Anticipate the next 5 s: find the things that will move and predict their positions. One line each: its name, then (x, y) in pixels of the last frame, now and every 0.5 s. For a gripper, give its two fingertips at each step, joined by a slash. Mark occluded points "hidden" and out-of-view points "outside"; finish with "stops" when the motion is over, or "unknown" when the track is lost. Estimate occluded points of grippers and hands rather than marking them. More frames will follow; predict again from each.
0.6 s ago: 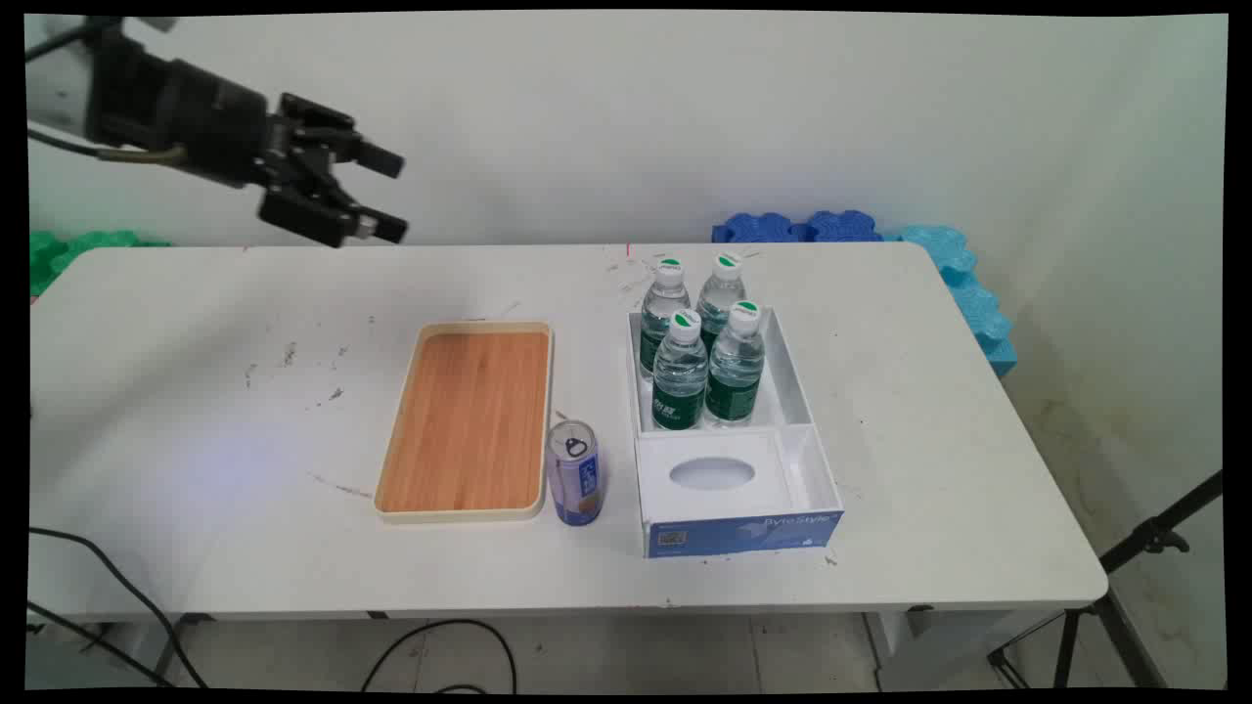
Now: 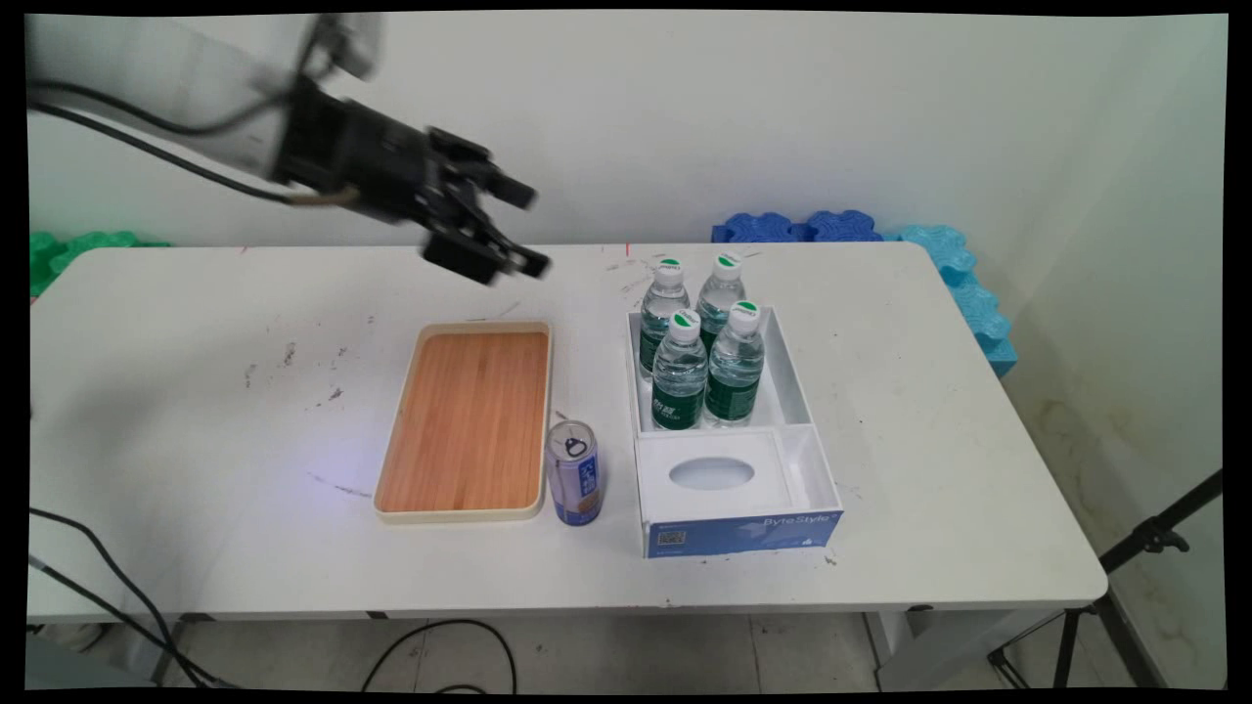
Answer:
water bottle with green label: (679, 372) (679, 372) (679, 372) (679, 372) (679, 372) (681, 372) (678, 355) (633, 309) (525, 290) (457, 331) (453, 378)
black robot gripper: (544, 266)/(530, 198) (595, 316)/(580, 250) (643, 363)/(627, 298) (666, 383)/(648, 320) (686, 399)/(666, 337) (692, 399)/(675, 345) (693, 381)/(676, 331) (647, 333)/(635, 281) (534, 317)/(527, 264) (468, 356)/(462, 305) (465, 400)/(460, 349)

